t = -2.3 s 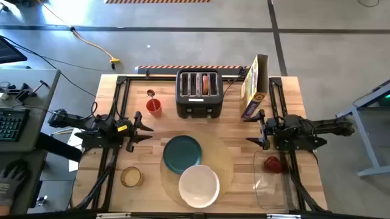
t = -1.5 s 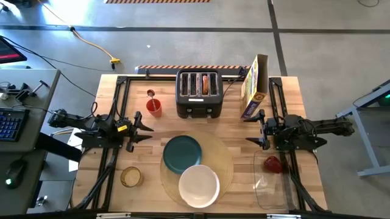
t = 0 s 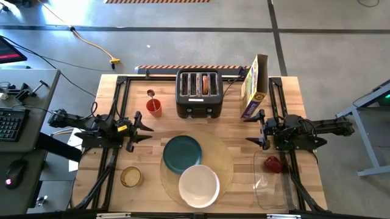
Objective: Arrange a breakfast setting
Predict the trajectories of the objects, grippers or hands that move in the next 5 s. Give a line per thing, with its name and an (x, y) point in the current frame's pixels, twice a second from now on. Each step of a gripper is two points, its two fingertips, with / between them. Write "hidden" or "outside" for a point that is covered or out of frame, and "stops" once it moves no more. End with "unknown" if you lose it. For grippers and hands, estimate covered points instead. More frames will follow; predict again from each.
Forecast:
robot's left gripper: (154, 132)/(153, 137) (154, 131)/(153, 136) (154, 131)/(153, 137) (154, 131)/(153, 136) (154, 130)/(153, 135) (154, 130)/(153, 135) (154, 126)/(154, 131) (152, 116)/(152, 120) (145, 102)/(147, 106) (140, 84)/(144, 88) (148, 76)/(151, 80)

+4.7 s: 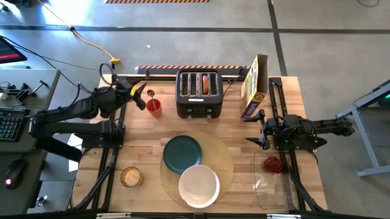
robot's left gripper: (143, 79)/(147, 83) (149, 77)/(152, 80) (150, 81)/(153, 84) (150, 85)/(152, 89) (148, 87)/(151, 92) (150, 90)/(152, 94) (150, 91)/(152, 94) (151, 92)/(152, 93) stops

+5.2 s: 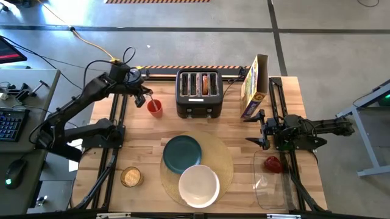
metal spoon: (153, 100) (152, 99) (156, 101) (160, 103) (166, 107) (177, 120) (188, 133) (194, 143) (198, 147) stops
robot's left gripper: (149, 92)/(149, 92) (145, 89)/(145, 89) (140, 88)/(140, 88) (144, 88)/(144, 88) (156, 93)/(156, 93) (170, 103)/(170, 103) (182, 116)/(182, 116) (189, 127)/(189, 127) (193, 130)/(193, 130) stops

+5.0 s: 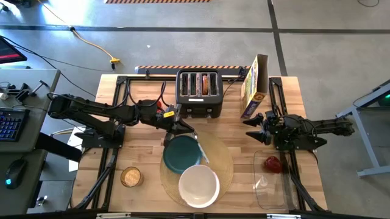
robot's right gripper: (246, 133)/(243, 123) (251, 130)/(245, 120) (258, 126)/(250, 114) (243, 131)/(238, 117) (226, 140)/(223, 126) (212, 144)/(213, 132) (203, 148)/(204, 136) (198, 148)/(199, 137) (198, 146)/(199, 138) (199, 142)/(199, 140) (199, 140)/(199, 140)

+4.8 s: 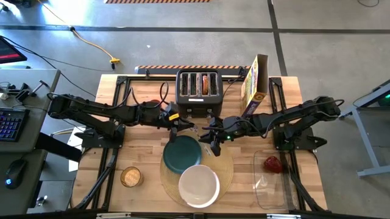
metal spoon: (200, 139) (200, 139) (201, 139) (205, 136) (217, 128) (235, 117) (240, 121) (238, 123) (234, 128) (228, 135) (226, 142)
robot's right gripper: (199, 140)/(199, 140) (199, 140)/(199, 140) (199, 140)/(199, 140) (203, 138)/(203, 138) (215, 130)/(215, 130) (235, 119)/(235, 119) (241, 123)/(241, 123) (237, 126)/(237, 126) (232, 131)/(232, 131) (227, 137)/(227, 137) (224, 145)/(224, 145)

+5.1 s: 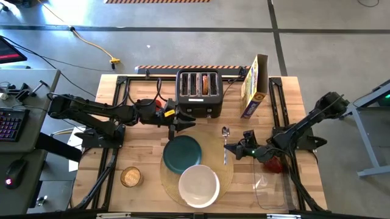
metal spoon: (225, 143) (223, 149) (221, 156) (224, 159) (223, 162) (223, 165) (222, 167) stops
robot's right gripper: (224, 146)/(224, 146) (222, 153)/(222, 153) (219, 160)/(219, 160) (224, 162)/(224, 162) (222, 165)/(222, 165) (222, 169)/(222, 169) stops

